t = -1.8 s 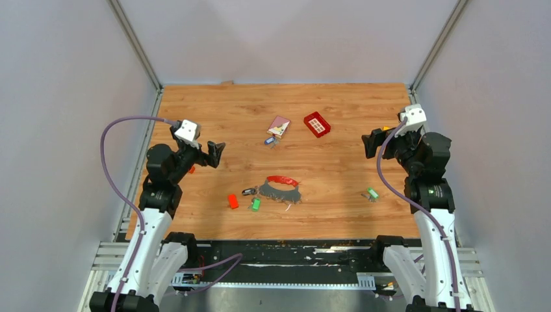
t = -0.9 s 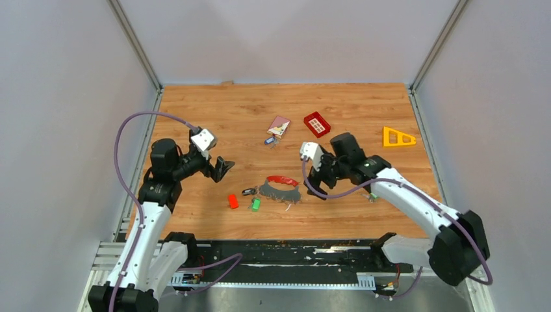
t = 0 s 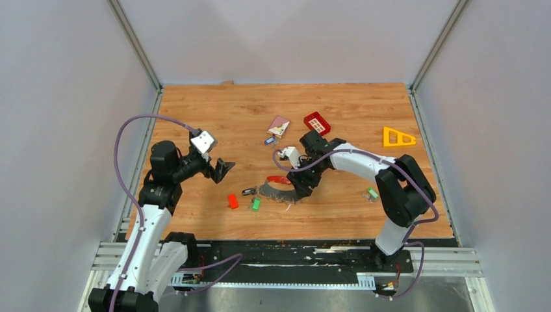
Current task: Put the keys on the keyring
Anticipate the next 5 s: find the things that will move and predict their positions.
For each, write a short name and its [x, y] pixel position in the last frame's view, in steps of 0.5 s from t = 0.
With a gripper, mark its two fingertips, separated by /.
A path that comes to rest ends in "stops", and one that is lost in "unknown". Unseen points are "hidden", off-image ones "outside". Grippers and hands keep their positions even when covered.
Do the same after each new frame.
metal keyring with red handle and attached keys: [279, 190] [279, 190] [278, 188] [281, 185] [298, 184] [298, 185] stops
robot's left gripper: [217, 144]/[234, 162] [217, 144]/[234, 162] [217, 144]/[234, 162] [234, 153]/[243, 170] [283, 160]/[283, 172] [298, 167]/[298, 171] [299, 171]/[299, 171] [297, 172]/[297, 172] [296, 165]/[296, 165] stops
robot's right gripper: [298, 197]/[303, 188] [297, 199]/[300, 194] [300, 195]/[301, 194] [303, 184]/[303, 184] [299, 170]/[299, 169] [298, 169]/[298, 169] [299, 171]/[299, 170] [301, 171]/[301, 165] [301, 171]/[301, 164] [299, 171]/[299, 165] [299, 169]/[299, 168]

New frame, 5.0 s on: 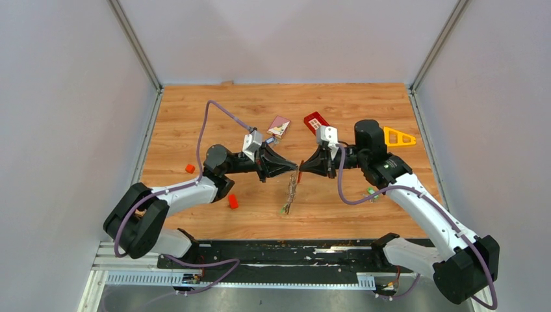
robot's left gripper: [298, 167]/[298, 167] [298, 154]/[298, 166] [299, 166]/[299, 175] stops
robot's right gripper: [299, 169]/[299, 168] [301, 168]/[301, 167] [304, 172]/[304, 171] [304, 172]/[304, 171] [304, 172]/[304, 172] [307, 167]/[308, 158] [302, 169]/[302, 163] [301, 168]/[301, 167] [301, 168]/[301, 167] [304, 171]/[304, 170] [305, 173]/[305, 172]

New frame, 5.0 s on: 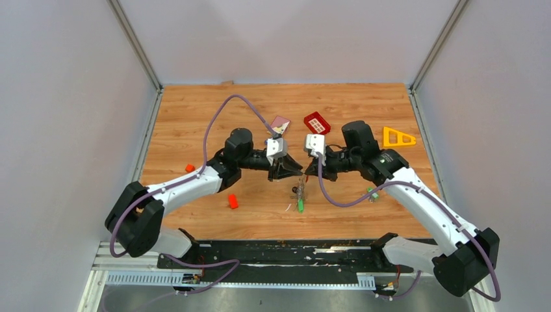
metal keyring with red handle and attached keys: [301, 189] [301, 190] [295, 195] [290, 197] [291, 199] [292, 199] stops
robot's left gripper: [303, 169]/[303, 174] [303, 174]/[303, 174] [293, 182]/[293, 182] [289, 186]/[289, 186] [291, 187]/[291, 187] [294, 186]/[294, 186] [294, 186]/[294, 186] [294, 179]/[293, 186] [292, 179]/[290, 188] [292, 188]/[291, 192] [297, 182]/[297, 186]
robot's right gripper: [305, 173]/[305, 172] [305, 174]/[306, 172] [306, 185]/[306, 177] [298, 191]/[298, 185] [296, 190]/[295, 184] [295, 187]/[295, 184] [295, 186]/[294, 185] [297, 184]/[297, 184] [301, 188]/[300, 187] [305, 187]/[305, 186] [300, 188]/[300, 187]

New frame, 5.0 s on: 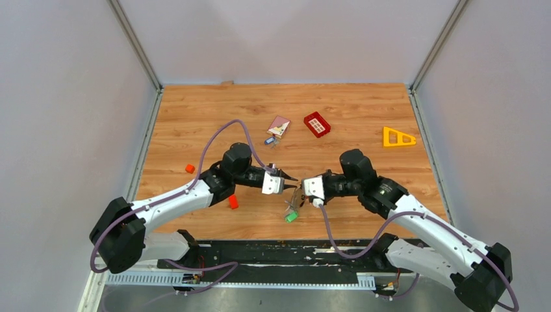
robot's right gripper: [300, 187]/[300, 187] [299, 186]/[299, 185] [299, 183]/[299, 182] [299, 182]/[299, 182] [300, 183]/[300, 179] [305, 183]/[305, 175] [302, 185]/[302, 181] [302, 184]/[301, 184] [302, 187]/[302, 187] [303, 187]/[302, 178] [303, 186]/[302, 179]

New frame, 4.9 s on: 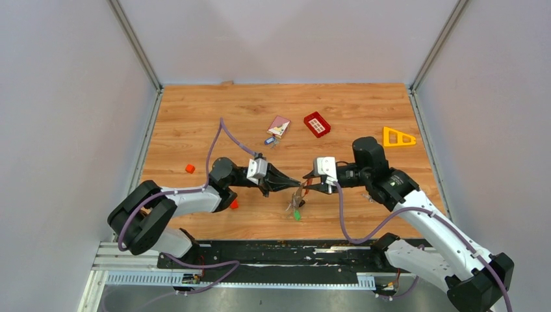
robot's left gripper: [300, 184]/[300, 184] [301, 183]/[301, 183] [301, 182]/[301, 182] [301, 170]/[301, 182] [300, 175]/[299, 184] [302, 175]/[302, 182] [303, 178]/[303, 178] [304, 180]/[304, 180] stops

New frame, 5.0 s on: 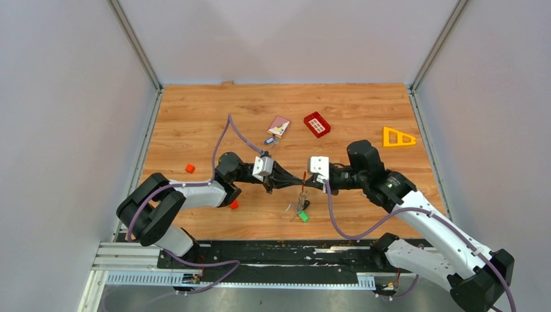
metal keyring with red handle and attached keys: [302, 195] [311, 189] stops
key with blue tag: [271, 141] hidden hidden hidden hidden [271, 142] [269, 151] [270, 158] hidden hidden hidden
robot's left gripper: [304, 183]/[304, 183] [295, 159]/[296, 176] [279, 131]/[289, 142] [269, 141]/[278, 146] [270, 139]/[279, 142] [275, 138]/[279, 140] [274, 145]/[274, 145] [272, 157]/[272, 157] [276, 169]/[276, 169] [275, 180]/[275, 180] [270, 184]/[269, 192]
robot's right gripper: [304, 184]/[304, 184] [313, 176]/[313, 176] stops

